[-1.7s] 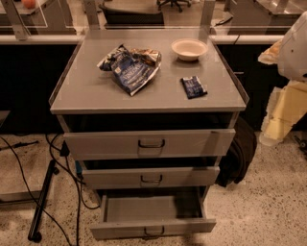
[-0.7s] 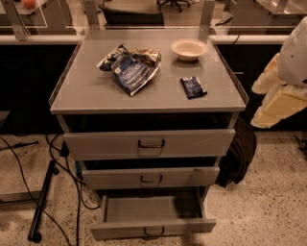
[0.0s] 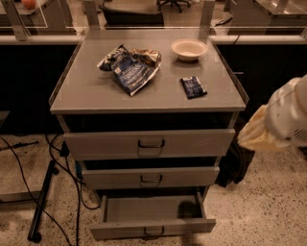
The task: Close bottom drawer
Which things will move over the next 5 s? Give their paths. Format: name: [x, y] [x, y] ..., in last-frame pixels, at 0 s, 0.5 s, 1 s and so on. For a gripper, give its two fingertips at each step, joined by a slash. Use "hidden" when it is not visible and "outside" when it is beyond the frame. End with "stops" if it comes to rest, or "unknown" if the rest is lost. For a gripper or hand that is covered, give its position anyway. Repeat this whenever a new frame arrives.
robot gripper with yellow fingers: [238, 138]/[238, 143] [226, 168]/[226, 172] [222, 181]/[223, 186] [222, 188]/[223, 192] [220, 201]/[221, 206] [215, 217]/[216, 222] [211, 233]/[212, 238] [208, 234]/[210, 239] [204, 233]/[206, 238] [200, 232]/[201, 237] [195, 233]/[197, 238]

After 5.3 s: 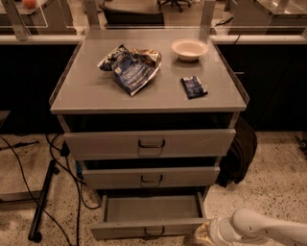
gray drawer with black handle: [153, 215] [153, 215] [153, 215] [153, 215] [153, 215] [153, 212] [153, 209] [153, 204] [153, 202] [152, 201] [152, 199]
robot gripper with yellow fingers: [195, 233]/[197, 238] [194, 233]/[195, 237] [192, 233]/[194, 237] [190, 231]/[192, 236] [187, 229]/[188, 233] [185, 226]/[185, 229] [183, 221]/[183, 224] [184, 215]/[183, 219] [184, 214]/[184, 218] [185, 211]/[184, 214] [185, 208]/[184, 210]

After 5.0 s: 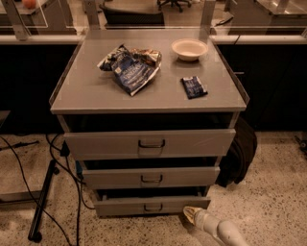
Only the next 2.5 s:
robot gripper with yellow fingers: [185, 208]/[184, 210] [184, 204]/[183, 207] [184, 202]/[183, 205] [183, 202]/[183, 205] [183, 208]/[182, 212] [183, 214]/[182, 218]

